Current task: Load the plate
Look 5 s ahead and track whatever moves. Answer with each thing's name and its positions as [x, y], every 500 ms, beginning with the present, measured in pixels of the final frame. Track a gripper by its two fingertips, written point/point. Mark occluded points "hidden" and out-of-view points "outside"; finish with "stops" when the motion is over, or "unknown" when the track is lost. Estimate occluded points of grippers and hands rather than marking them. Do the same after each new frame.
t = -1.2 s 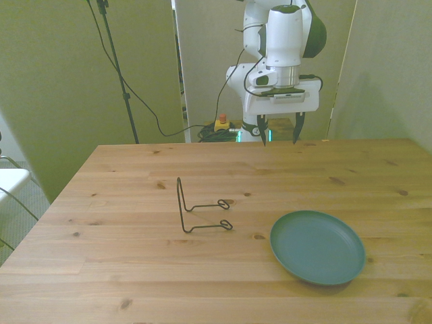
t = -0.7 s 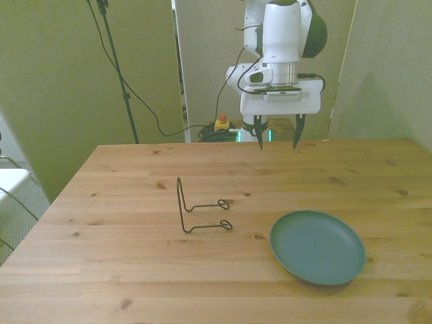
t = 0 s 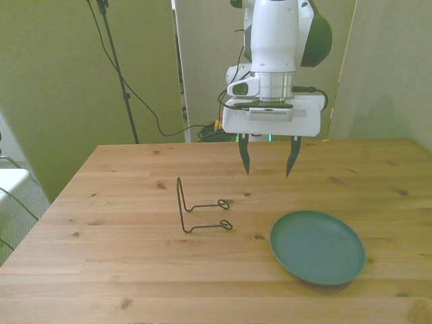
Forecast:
robot gripper: [248, 175]/[286, 178] [246, 201]/[287, 204] [245, 228]/[288, 231] [233, 233]/[274, 233] [242, 242]/[283, 237] [253, 249]/[292, 243] [263, 254]/[302, 246] [269, 254]/[300, 248] [274, 254]/[295, 250] [278, 253]/[284, 252] [279, 247]/[282, 247]

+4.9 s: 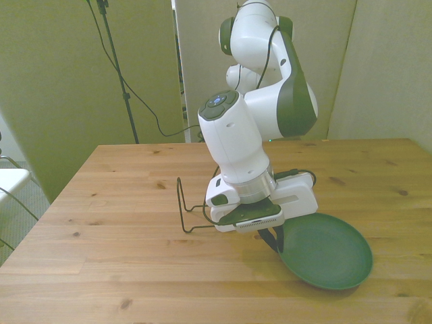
green plate: [325, 251] [324, 225] [298, 189] [246, 184] [222, 178] [202, 176] [204, 184] [200, 186] [186, 180] [181, 188] [181, 193]
black wire plate stand: [200, 211] [200, 211] [200, 211] [200, 211] [200, 211] [199, 211] [191, 215] [186, 217] stops
robot gripper: [278, 253]/[281, 253] [276, 219]/[279, 219] [250, 174]/[254, 173] [209, 159]/[215, 159] [192, 152]/[198, 151] [179, 148]/[185, 147] [182, 154]/[188, 152] [179, 154]/[186, 152] [168, 144]/[176, 144] [164, 154]/[171, 153] [161, 158]/[171, 161]

